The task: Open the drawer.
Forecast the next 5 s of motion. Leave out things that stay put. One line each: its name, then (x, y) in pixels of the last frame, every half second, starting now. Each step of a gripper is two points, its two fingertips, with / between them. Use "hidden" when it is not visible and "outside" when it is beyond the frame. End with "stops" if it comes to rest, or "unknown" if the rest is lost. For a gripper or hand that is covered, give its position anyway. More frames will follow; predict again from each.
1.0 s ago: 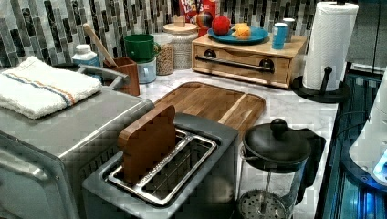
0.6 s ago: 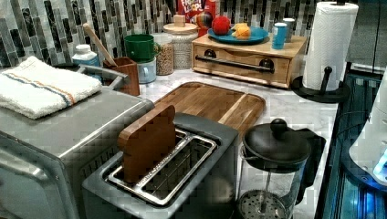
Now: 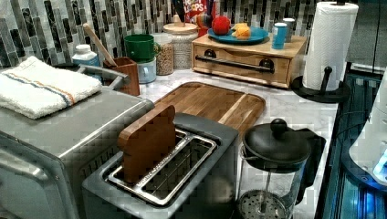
black robot gripper: (183, 22)/(202, 9) (200, 31)/(217, 21) (218, 34)/(232, 25) (220, 44)/(233, 34) (215, 59)/(227, 48) (212, 67)/(224, 57) (211, 71)/(223, 59) (209, 74)/(222, 62) (211, 77)/(224, 64) (209, 78)/(224, 65) (200, 83)/(217, 71)

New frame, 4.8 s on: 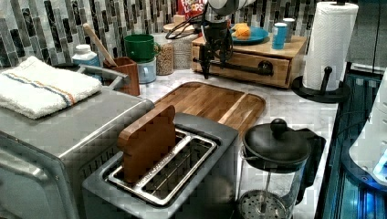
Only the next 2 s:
wooden drawer with black handle: (240, 65) (236, 72) (232, 77) (229, 79) (229, 79)
black robot gripper: (206, 79)/(222, 67) (192, 89)/(209, 77) (183, 96)/(201, 83) (177, 100)/(196, 87) (177, 100)/(197, 87)

